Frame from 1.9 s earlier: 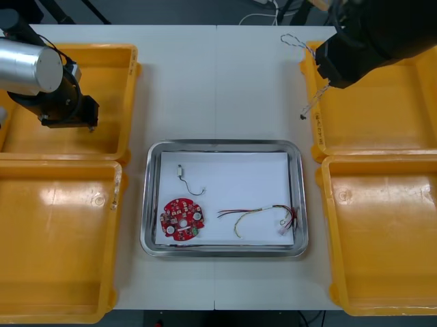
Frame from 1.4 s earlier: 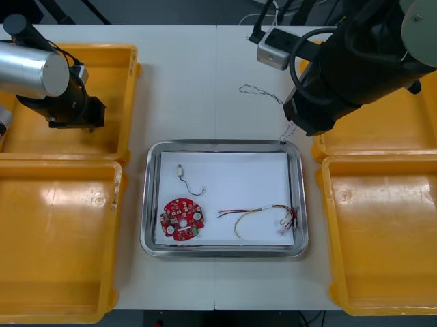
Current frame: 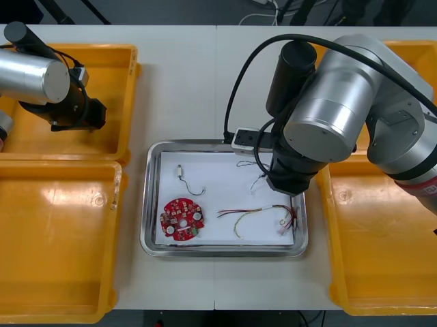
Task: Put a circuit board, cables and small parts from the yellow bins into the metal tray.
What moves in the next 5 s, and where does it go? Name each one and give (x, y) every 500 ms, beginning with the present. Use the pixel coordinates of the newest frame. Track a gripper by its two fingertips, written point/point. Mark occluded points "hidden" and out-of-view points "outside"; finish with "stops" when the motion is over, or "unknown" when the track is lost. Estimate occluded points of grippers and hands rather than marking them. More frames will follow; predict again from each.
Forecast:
small silver motor with wire: (90, 127) (80, 124) (70, 121) (59, 118) (71, 110) (96, 114) (115, 121) hidden hidden hidden hidden
robot's left gripper: (97, 125)/(89, 125) (95, 125)/(91, 125) (77, 121)/(72, 121) (65, 116)/(60, 115) (76, 105)/(71, 104) (98, 108)/(92, 108) (136, 125)/(131, 125) (172, 148)/(167, 148) (187, 161)/(183, 162) (192, 164)/(187, 165) (192, 169)/(188, 170)
robot's right gripper: (281, 173)/(281, 173) (276, 173)/(276, 173) (269, 177)/(270, 172) (266, 187)/(272, 166) (277, 192)/(283, 171) (278, 167)/(285, 146) (335, 137)/(350, 120) (364, 125)/(389, 117) (386, 136)/(412, 133) (396, 144)/(422, 144) (402, 153)/(428, 154)

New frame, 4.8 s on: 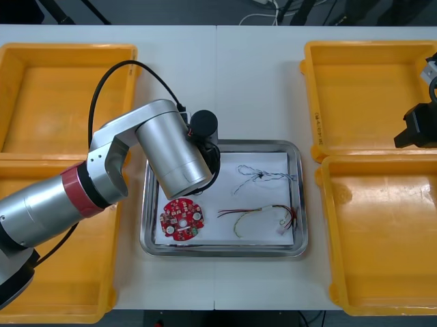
robot's left gripper: (193, 167)/(189, 167) (200, 167)/(180, 170) (201, 166)/(180, 169) (196, 160)/(174, 165) (165, 148)/(141, 154) (125, 128)/(99, 131) (89, 120)/(63, 120) (53, 137)/(27, 139) (38, 164)/(12, 162) (26, 177)/outside (23, 175)/outside
robot's right gripper: (396, 145)/(422, 145) (413, 159)/outside (425, 159)/outside (434, 165)/outside stops

